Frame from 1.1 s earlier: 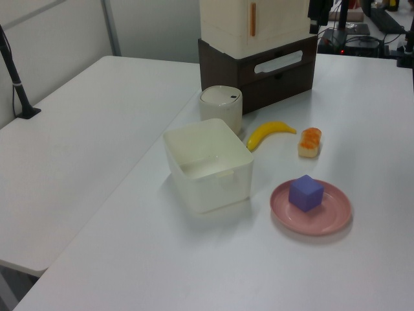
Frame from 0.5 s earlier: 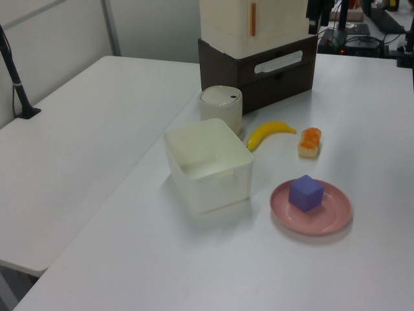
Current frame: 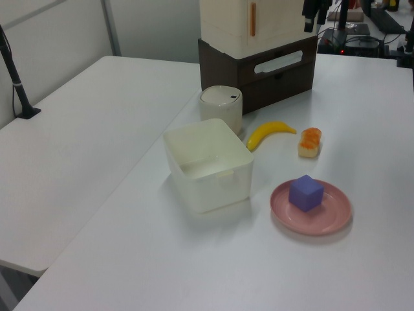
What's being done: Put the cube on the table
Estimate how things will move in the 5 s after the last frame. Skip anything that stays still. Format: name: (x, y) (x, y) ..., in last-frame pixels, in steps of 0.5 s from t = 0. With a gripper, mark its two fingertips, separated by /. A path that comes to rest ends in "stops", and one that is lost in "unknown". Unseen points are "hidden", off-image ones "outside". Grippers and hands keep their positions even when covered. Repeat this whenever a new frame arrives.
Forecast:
gripper: (322, 26)/(309, 34) (323, 26)/(306, 33) (319, 26)/(310, 34) (322, 28)/(314, 36) (320, 42)/(314, 52) (312, 79)/(308, 92) (305, 125)/(297, 144) (311, 162)/(302, 187) (312, 168)/(304, 194) (310, 160)/(301, 185) (317, 178)/(307, 205)

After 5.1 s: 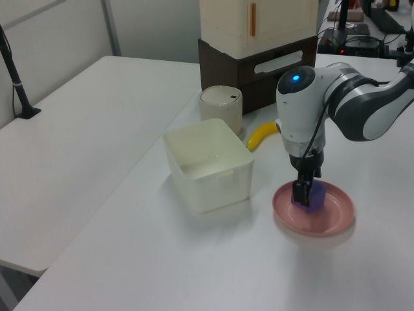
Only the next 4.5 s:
purple cube: (309, 194) (309, 193) (316, 191) (306, 174) (292, 157) (280, 141) (276, 139) stops
gripper: (317, 178)/(307, 205) (315, 171)/(303, 196) (324, 176)/(310, 201) (315, 177)/(306, 191) (296, 135)/(283, 146) (300, 118)/(277, 133) (299, 87)/(276, 101) (328, 34)/(310, 46) (353, 2)/(338, 9) outside

